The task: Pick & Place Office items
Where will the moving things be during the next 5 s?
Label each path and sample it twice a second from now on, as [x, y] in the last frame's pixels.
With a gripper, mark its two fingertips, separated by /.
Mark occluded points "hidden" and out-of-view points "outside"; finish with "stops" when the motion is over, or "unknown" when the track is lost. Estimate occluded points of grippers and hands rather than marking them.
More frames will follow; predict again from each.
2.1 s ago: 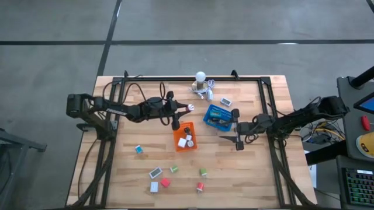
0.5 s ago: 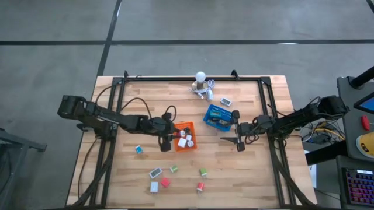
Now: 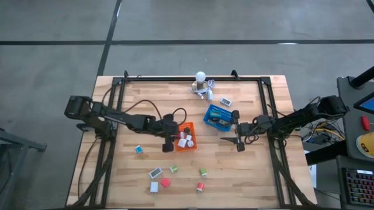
robot's left gripper: [180, 133]/[180, 137] [179, 134]/[179, 138] [180, 133]/[180, 139] [180, 133]/[180, 141] [182, 134]/[181, 141] [175, 136]/[174, 144] stops
robot's right gripper: [220, 138]/[218, 128] [220, 138]/[218, 128] [220, 138]/[218, 128] [220, 138]/[218, 128] [219, 141]/[217, 131] [213, 161]/[209, 150] [211, 177]/[206, 164] [212, 181]/[206, 168] [213, 179]/[206, 167] [213, 175]/[203, 166] [211, 174]/[201, 170]

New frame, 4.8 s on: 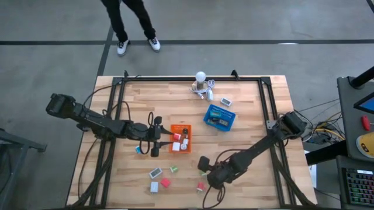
green and white charger: [203, 172] hidden hidden hidden hidden hidden hidden [184, 157] [183, 146] [182, 140] [181, 139]
robot's left gripper: [174, 135]/[173, 143] [174, 135]/[173, 143] [174, 135]/[173, 143] [174, 135]/[173, 143] [174, 135]/[173, 143] [174, 135]/[173, 143] [172, 135]/[172, 143] [171, 133]/[171, 141] [172, 132]/[171, 140] [171, 123]/[172, 132] [171, 124]/[172, 132]
robot's right gripper: [212, 174]/[202, 168] [210, 174]/[198, 171] [209, 180]/[200, 172] [210, 179]/[203, 172] [210, 177]/[204, 171] [209, 175]/[205, 171] [198, 178]/[195, 174] [184, 170]/[181, 165] [182, 147]/[180, 142] [181, 143]/[180, 138] [180, 141]/[179, 136]

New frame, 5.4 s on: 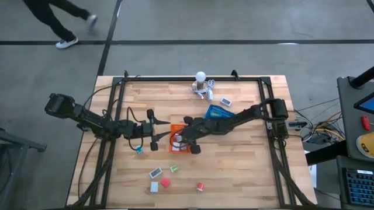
robot's left gripper: [171, 123]/[172, 132] [171, 123]/[172, 131] [171, 123]/[172, 131] [171, 123]/[172, 132] [171, 124]/[172, 133] [170, 126]/[171, 134] [169, 133]/[169, 141] [166, 145]/[166, 153] [162, 150]/[162, 158] [157, 160]/[158, 168] [157, 170]/[159, 180]
robot's right gripper: [179, 141]/[178, 137] [180, 142]/[179, 137] [180, 142]/[179, 136] [177, 143]/[176, 135] [173, 148]/[171, 139] [184, 152]/[182, 143] [199, 157]/[198, 147] [209, 162]/[207, 152] [223, 154]/[222, 144] [226, 151]/[224, 142] [226, 152]/[225, 143]

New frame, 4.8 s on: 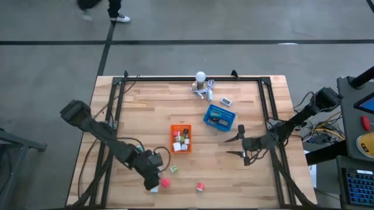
white rectangular device with grey display: hidden hidden hidden hidden hidden hidden [170, 155] [182, 138] [194, 130] [206, 125] [216, 121]
robot's left gripper: [158, 170]/[160, 179] [157, 168]/[160, 178] [154, 165]/[158, 175] [152, 164]/[154, 175] [151, 164]/[152, 171] [156, 165]/[156, 167] [166, 155]/[167, 157] [181, 139]/[181, 141] [203, 128]/[203, 130] [214, 123]/[213, 125] [216, 122]/[216, 124]
robot's right gripper: [226, 152]/[224, 142] [226, 152]/[225, 143] [226, 152]/[225, 143] [226, 152]/[225, 143] [226, 152]/[225, 143] [226, 152]/[225, 143] [226, 152]/[225, 143] [225, 148]/[224, 138] [220, 131]/[220, 122] [218, 126]/[218, 118] [215, 126]/[216, 117]

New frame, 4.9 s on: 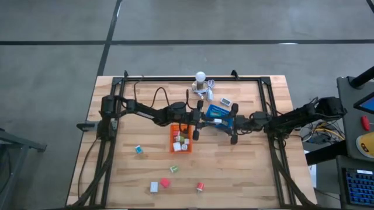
robot's left gripper: [216, 122]/[216, 124] [216, 122]/[215, 124] [215, 123]/[215, 125] [215, 122]/[214, 124] [208, 116]/[207, 124] [190, 115]/[190, 124] [182, 115]/[183, 124] [180, 116]/[180, 124] [178, 117]/[178, 125] [167, 121]/[169, 129] [155, 133]/[156, 141]
robot's right gripper: [215, 127]/[216, 118] [215, 125]/[215, 118] [213, 123]/[213, 121] [213, 122]/[213, 120] [214, 118]/[214, 116] [216, 117]/[217, 116] [218, 119]/[218, 118] [216, 120]/[216, 118] [217, 122]/[218, 118] [211, 122]/[214, 115] [204, 139]/[204, 127]

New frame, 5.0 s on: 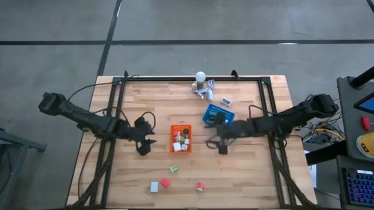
robot's left gripper: [155, 133]/[156, 141] [147, 148]/[147, 155] [139, 144]/[138, 153] [139, 144]/[136, 155] [143, 145]/[140, 156] [143, 144]/[141, 153] [142, 145]/[140, 154] [140, 145]/[138, 153] [140, 146]/[139, 152] [142, 148]/[141, 154] [143, 148]/[142, 154]
robot's right gripper: [204, 139]/[204, 127] [209, 156]/[208, 142] [212, 159]/[210, 146] stops

